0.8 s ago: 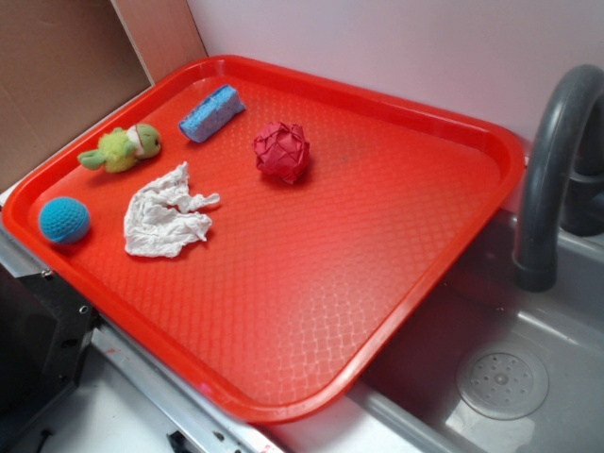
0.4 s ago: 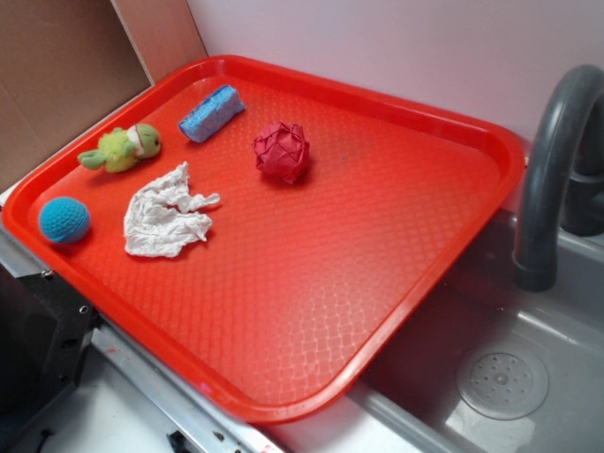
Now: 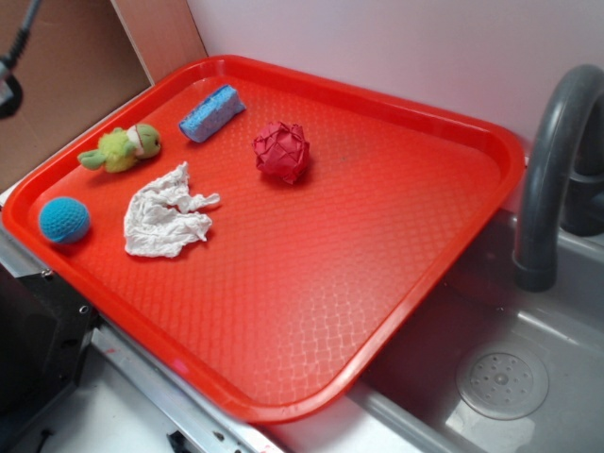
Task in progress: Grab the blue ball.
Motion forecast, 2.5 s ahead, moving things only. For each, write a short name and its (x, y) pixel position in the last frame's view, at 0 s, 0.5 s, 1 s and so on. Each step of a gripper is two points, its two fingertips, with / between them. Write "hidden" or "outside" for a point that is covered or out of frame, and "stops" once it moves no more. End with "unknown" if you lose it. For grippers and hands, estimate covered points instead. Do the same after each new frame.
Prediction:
blue crocheted ball: (64, 220) (64, 220) (64, 220) (64, 220) (62, 220) (36, 201)
robot's right gripper: outside/(11, 88) outside/(26, 130) (18, 147)/(50, 177) (65, 208)/(89, 235) (68, 217)/(91, 242) (42, 181)/(67, 199)

